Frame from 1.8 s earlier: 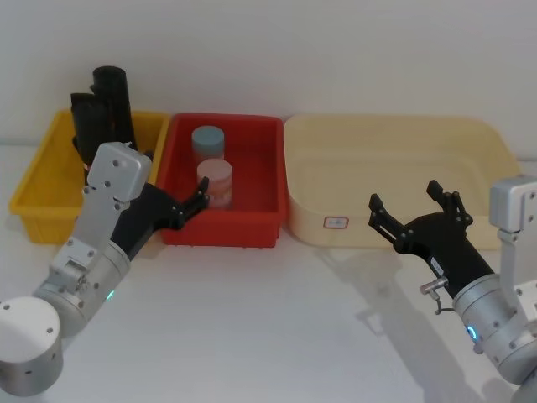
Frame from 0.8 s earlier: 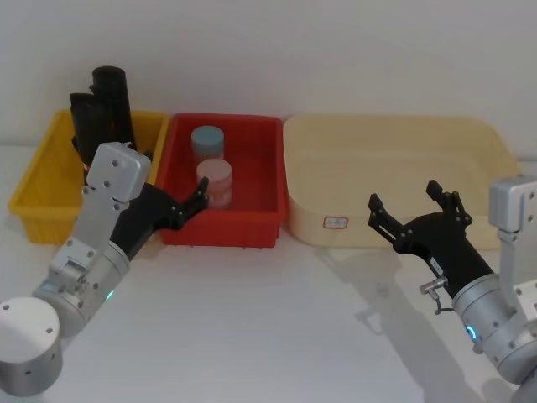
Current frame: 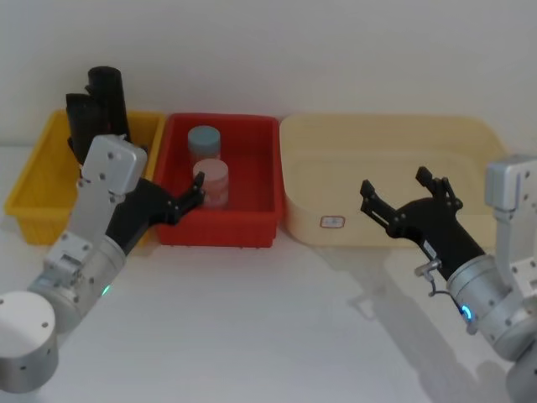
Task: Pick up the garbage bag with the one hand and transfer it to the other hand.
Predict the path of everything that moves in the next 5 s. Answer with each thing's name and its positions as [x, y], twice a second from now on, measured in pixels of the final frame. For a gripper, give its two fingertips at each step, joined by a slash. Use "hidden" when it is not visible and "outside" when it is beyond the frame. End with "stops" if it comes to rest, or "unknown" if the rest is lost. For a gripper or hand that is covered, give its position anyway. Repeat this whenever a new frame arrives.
left gripper: [200, 175]/[143, 149] [173, 150]/[113, 123] [107, 151]/[42, 129] [91, 148]/[27, 129] [78, 147]/[17, 129] [85, 158]/[30, 134] [98, 164]/[53, 137] [105, 163]/[63, 138] [113, 159]/[73, 136] [116, 157]/[80, 135] [117, 153]/[84, 133]
right gripper: [366, 185]/[422, 171] [352, 146]/[404, 132] [334, 110]/[382, 96] [321, 91]/[369, 77] [312, 75]/[359, 61] [318, 67]/[365, 54] [324, 61]/[371, 50] [323, 58]/[369, 47] [326, 59]/[372, 48] [337, 63]/[383, 53] [341, 72]/[386, 62]

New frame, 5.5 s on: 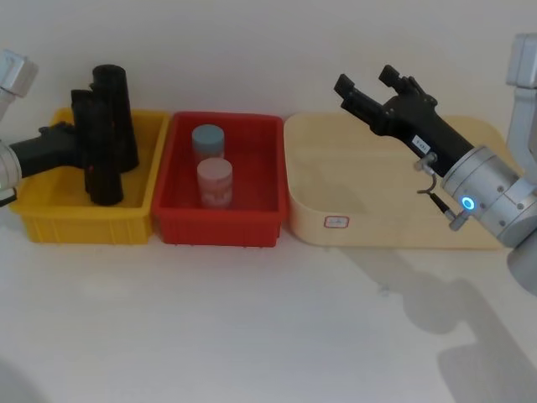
left gripper: [117, 147]/[87, 129] [118, 140]/[99, 131] [117, 140]/[101, 132] [114, 140]/[100, 133] [112, 140]/[98, 133] [112, 140]/[98, 133] [112, 140]/[98, 133] [115, 140]/[100, 132] stops
right gripper: [342, 82]/[387, 73] [338, 84]/[383, 74] [294, 103]/[335, 91] [242, 121]/[280, 105] [193, 139]/[231, 117] [187, 158]/[223, 131] [192, 171]/[226, 142] [196, 178]/[229, 150] [199, 184]/[231, 156] [201, 184]/[230, 159] [202, 181]/[227, 160]

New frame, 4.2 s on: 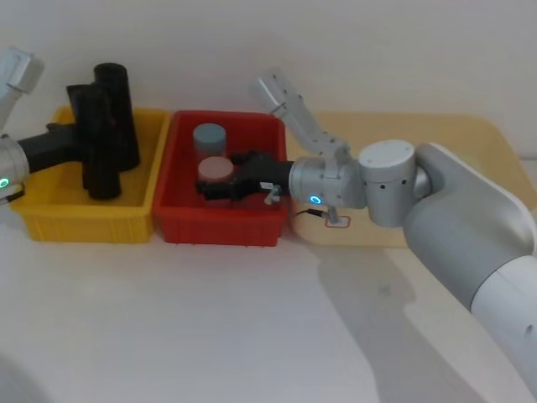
black garbage bag roll: [93, 142] [93, 142] [93, 142] [93, 142] [93, 142] [93, 142] [93, 142] [93, 142] [94, 136] [97, 107] [101, 78]
small jar with pink lid: [214, 183] [215, 181] [216, 179] [234, 144] [257, 102] [334, 90] [396, 102] [392, 127] [356, 172] [351, 170] [346, 168]
left gripper: [118, 139]/[104, 131] [118, 139]/[104, 131] [118, 139]/[104, 131] [118, 139]/[104, 131] [117, 139]/[103, 131] [117, 139]/[102, 132] [117, 139]/[102, 132] [117, 139]/[102, 132] [117, 133]/[103, 125] [121, 104]/[106, 93] [125, 75]/[110, 61]
right gripper: [201, 186]/[232, 159] [201, 183]/[229, 159] [202, 180]/[226, 160] [220, 143]/[247, 123] [243, 98]/[274, 76] [319, 88]/[352, 67] [381, 98]/[416, 81] [384, 111]/[421, 96] [373, 118]/[419, 99] [367, 118]/[412, 97] [360, 118]/[405, 95]

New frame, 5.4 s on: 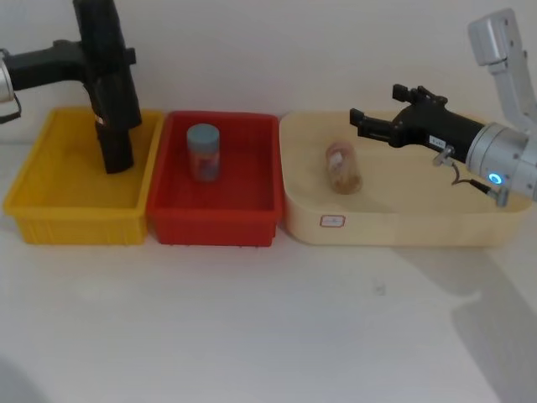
black garbage bag roll: [107, 59] [114, 55] [117, 53] [115, 48] [127, 48] [154, 57] [186, 68] [216, 76] [234, 72] [238, 71] [240, 71]
left gripper: [131, 56]/[116, 39] [138, 53]/[122, 35] [140, 51]/[125, 34] [138, 46]/[122, 29] [149, 45]/[134, 29] [178, 55]/[164, 37] [211, 71]/[198, 49] [241, 83]/[230, 57] [258, 80]/[248, 53] [263, 79]/[253, 52] [266, 79]/[255, 51]
right gripper: [354, 117]/[397, 92] [345, 118]/[383, 89] [349, 116]/[387, 91] [350, 116]/[388, 92] [338, 120]/[375, 96] [324, 125]/[358, 102] [313, 127]/[344, 105] [306, 134]/[334, 111] [295, 144]/[322, 118] [282, 144]/[305, 112] [272, 143]/[293, 110]

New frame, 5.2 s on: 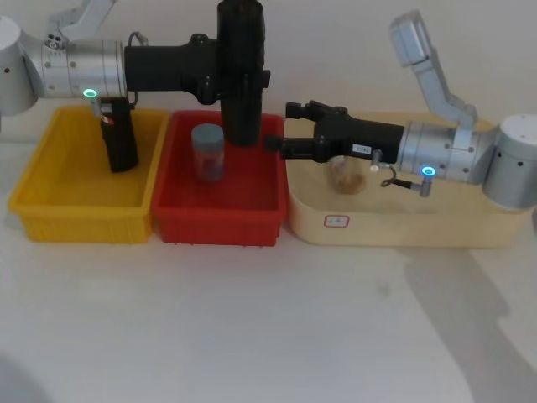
right gripper: [268, 143]/[289, 110] [250, 136]/[273, 99] [235, 132]/[259, 94] [226, 130]/[250, 92] [218, 127]/[242, 91] [212, 124]/[236, 90] [207, 125]/[231, 90] [208, 121]/[228, 93] [211, 117]/[227, 96] stops

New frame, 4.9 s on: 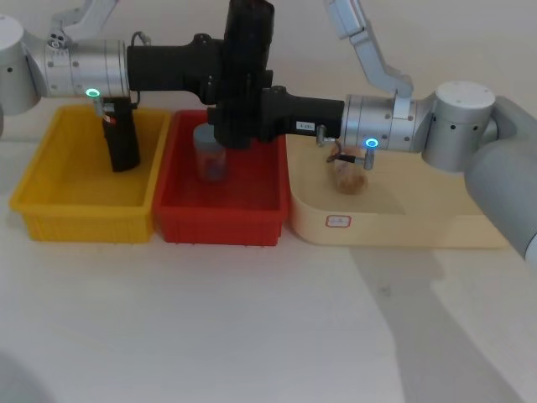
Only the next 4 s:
black garbage bag roll: [243, 71] [250, 68] [265, 63] [307, 50] [361, 38] [378, 39] [354, 155] [322, 182] [324, 183]
left gripper: [268, 79]/[258, 51] [269, 84]/[257, 48] [269, 89]/[256, 46] [268, 90]/[256, 45] stops
right gripper: [211, 117]/[227, 96] [216, 114]/[232, 94] [230, 109]/[247, 90] [272, 96]/[289, 79] [327, 84]/[344, 67] [349, 90]/[366, 71] [349, 97]/[377, 76] [344, 102]/[381, 75] [345, 102]/[382, 75]

